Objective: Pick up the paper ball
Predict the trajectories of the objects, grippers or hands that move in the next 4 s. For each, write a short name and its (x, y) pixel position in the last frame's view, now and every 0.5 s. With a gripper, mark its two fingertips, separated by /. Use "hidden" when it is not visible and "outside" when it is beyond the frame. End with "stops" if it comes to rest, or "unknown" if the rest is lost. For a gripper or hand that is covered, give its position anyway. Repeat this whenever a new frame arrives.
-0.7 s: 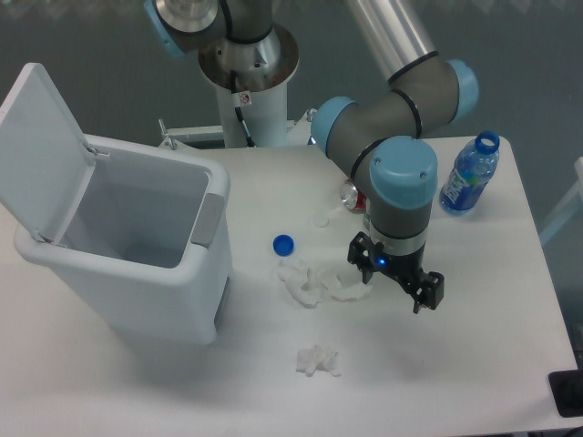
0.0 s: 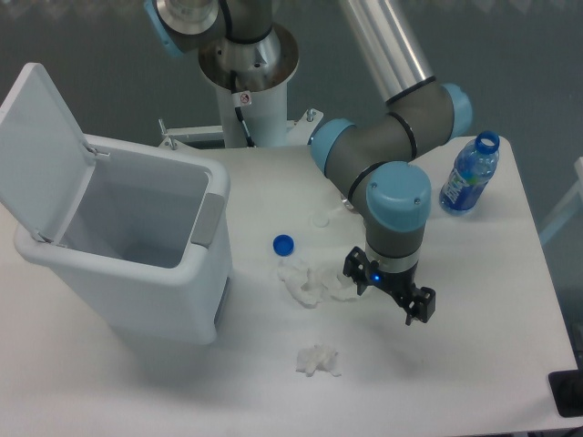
white crumpled paper ball: (344, 288) (344, 288) (344, 288) (344, 288) (344, 288) (344, 288) (348, 295) (372, 302) (409, 294)
gripper: (411, 323)/(365, 295) (394, 322)/(351, 293) (361, 300)/(324, 272) (358, 304)/(322, 275) (373, 304)/(338, 277) (368, 304)/(334, 277) (350, 292)/(350, 292) (368, 299)/(368, 299) (413, 285)/(413, 285)

